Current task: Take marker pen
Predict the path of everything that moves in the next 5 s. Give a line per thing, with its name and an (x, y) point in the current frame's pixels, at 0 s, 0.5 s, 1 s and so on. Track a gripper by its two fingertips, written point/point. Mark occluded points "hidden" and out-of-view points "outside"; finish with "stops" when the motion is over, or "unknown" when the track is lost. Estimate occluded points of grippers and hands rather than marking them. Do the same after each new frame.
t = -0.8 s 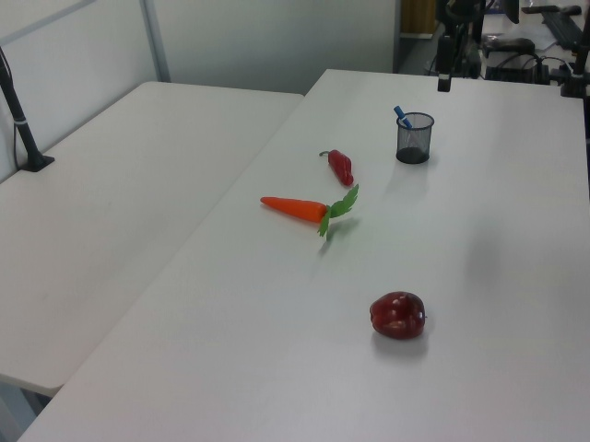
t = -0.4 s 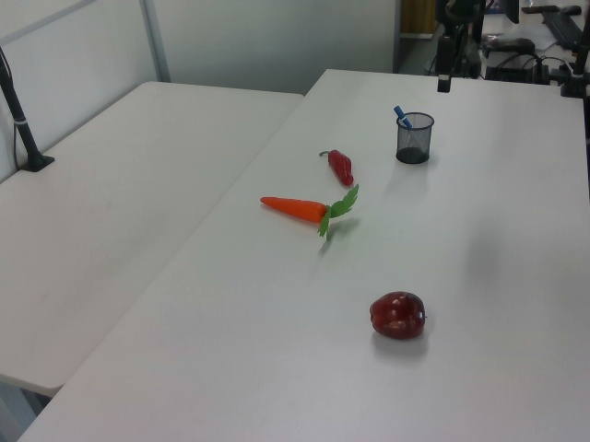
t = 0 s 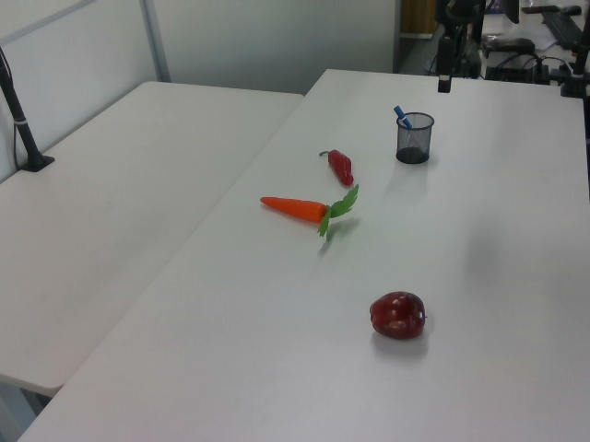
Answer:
blue and white marker pen: (410, 132) (410, 132) (410, 132) (410, 132) (410, 132) (410, 130) (409, 118) (413, 88) (409, 87) (412, 131) (423, 179)
gripper: (453, 75)/(443, 93) (448, 71)/(438, 88) (433, 74)/(425, 91) (419, 94)/(412, 110) (402, 111)/(396, 119) (396, 115)/(394, 118) (393, 101)/(391, 104) (399, 68)/(397, 71) (396, 58)/(393, 61) (380, 106)/(377, 109) (399, 162)/(397, 166)

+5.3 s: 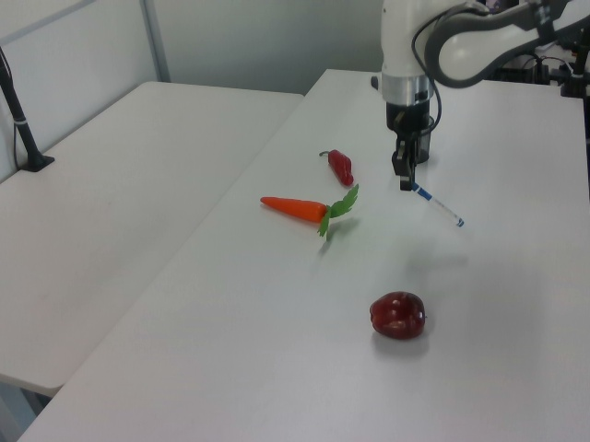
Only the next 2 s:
blue and white marker pen: (436, 203) (424, 231) (421, 242) stops
gripper: (408, 187)/(406, 191) (400, 211)/(397, 216) (402, 202)/(394, 219) (399, 157)/(389, 181) (440, 92)/(430, 114)

